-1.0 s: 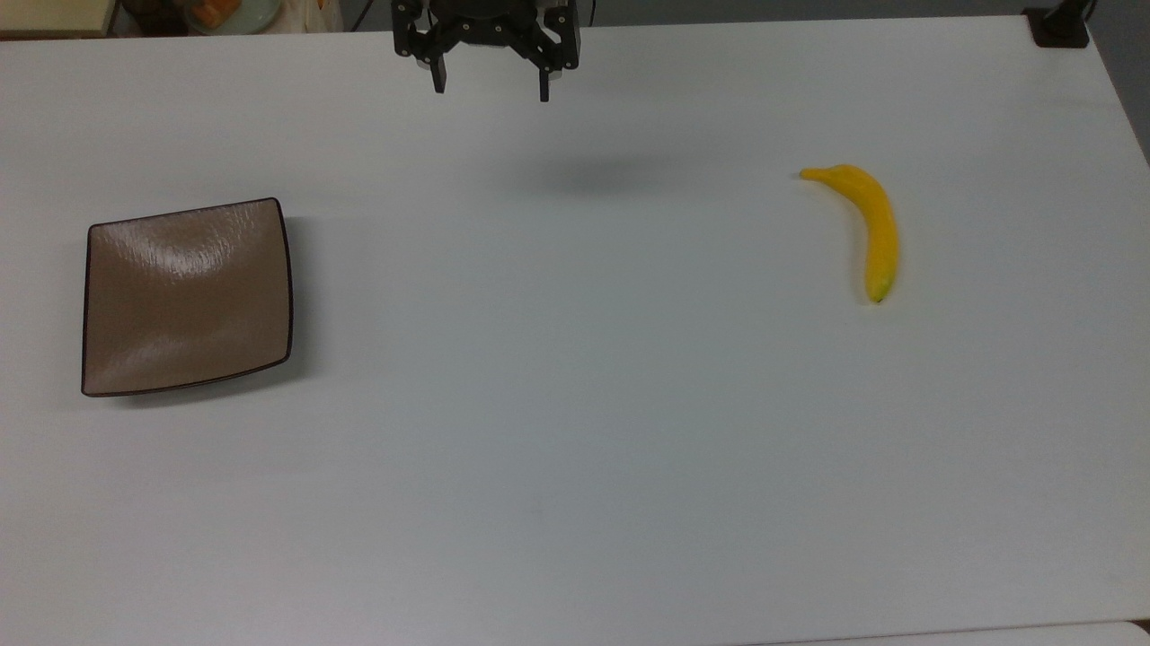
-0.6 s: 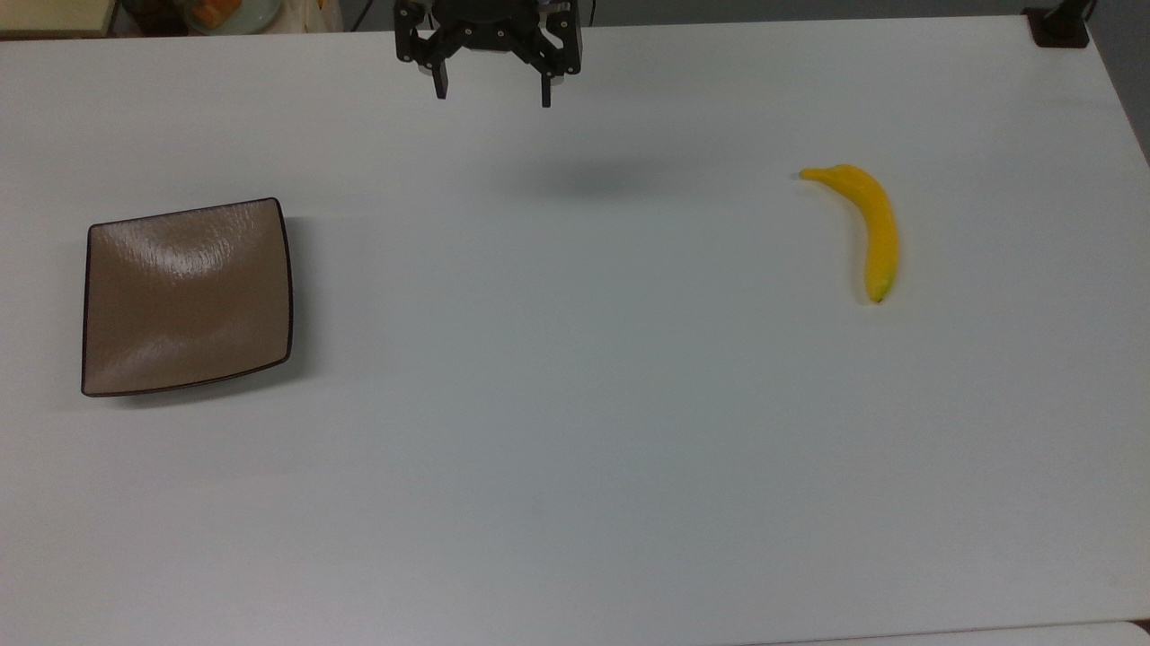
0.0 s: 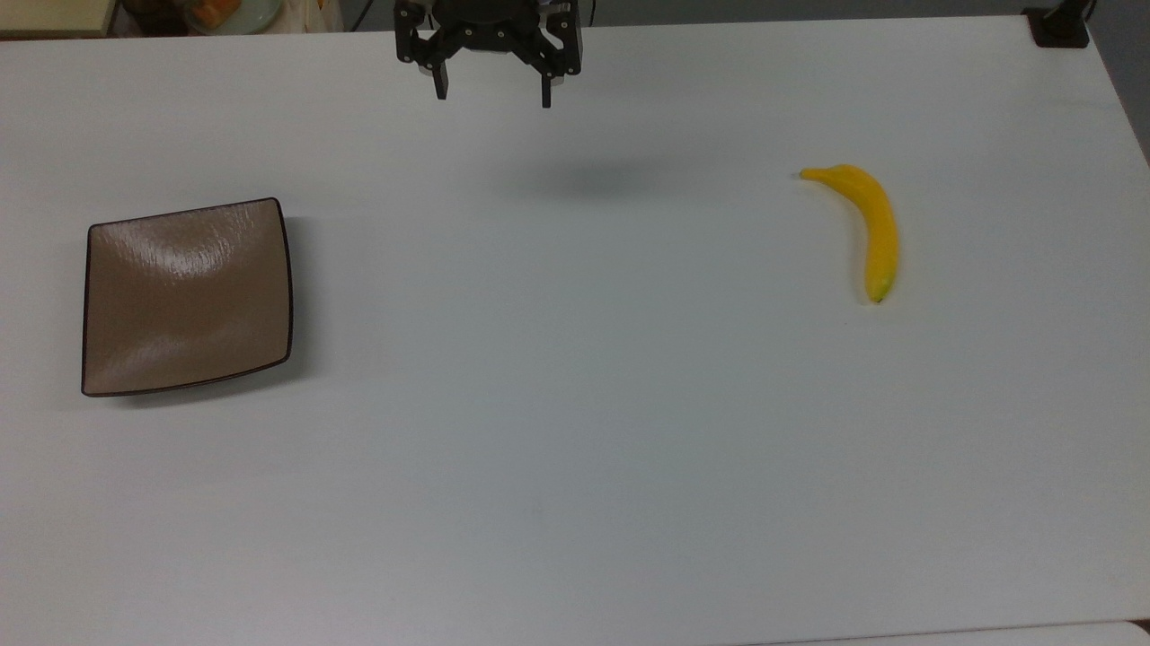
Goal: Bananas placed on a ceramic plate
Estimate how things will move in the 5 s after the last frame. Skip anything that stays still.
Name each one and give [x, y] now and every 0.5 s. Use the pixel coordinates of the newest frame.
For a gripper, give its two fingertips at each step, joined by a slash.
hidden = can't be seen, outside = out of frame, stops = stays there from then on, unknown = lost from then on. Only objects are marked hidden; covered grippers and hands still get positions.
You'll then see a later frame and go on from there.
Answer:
yellow banana: [868, 221] [868, 221] [868, 221] [868, 221] [868, 221] [868, 221] [866, 222] [865, 224] [845, 225] [761, 222] [627, 232]
gripper: [447, 93]/[542, 101] [476, 114]/[568, 121] [589, 152]/[677, 147] [729, 154]/[814, 141] [807, 177]/[888, 159] [833, 193]/[908, 177] [835, 211]/[904, 197] [861, 214]/[885, 209] [859, 224]/[884, 220] [765, 217]/[790, 214] [627, 225]/[653, 224]

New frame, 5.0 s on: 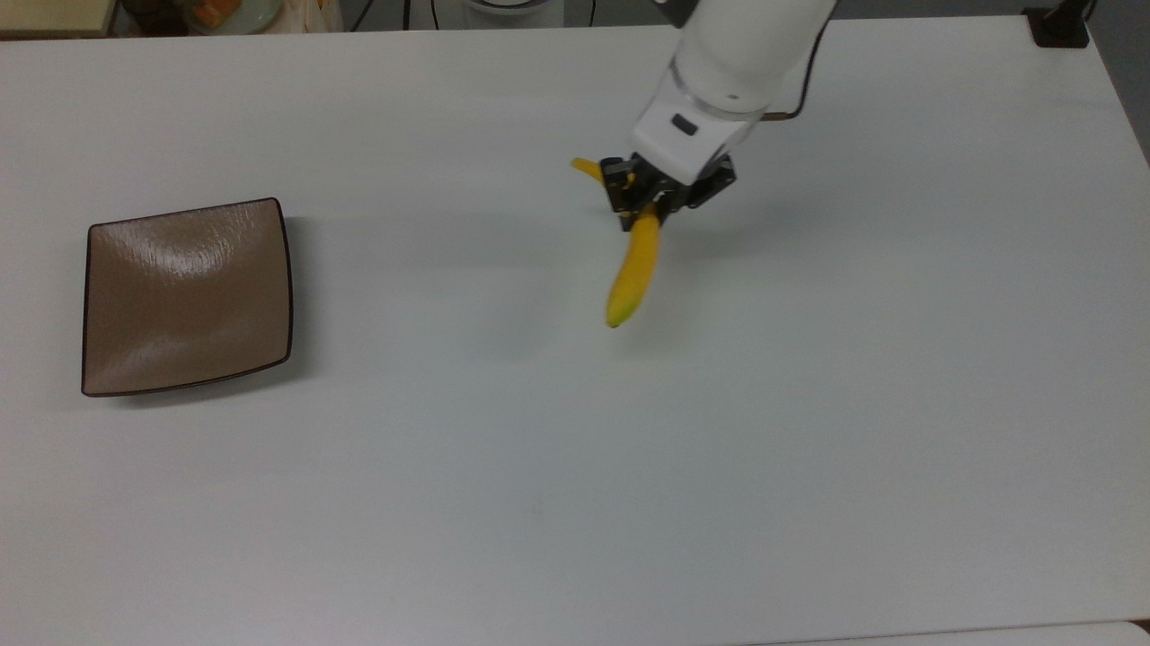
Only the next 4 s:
yellow banana: [629, 231] [471, 246] [305, 259] [190, 276] [196, 305] [196, 309] stops
gripper: [629, 225]/[654, 224] [467, 235]/[494, 236] [315, 240]/[345, 244] [214, 247]/[246, 254] [178, 236]/[265, 257] [214, 221]/[297, 241] [322, 155]/[413, 165] [408, 90]/[506, 89] [437, 93]/[532, 94]

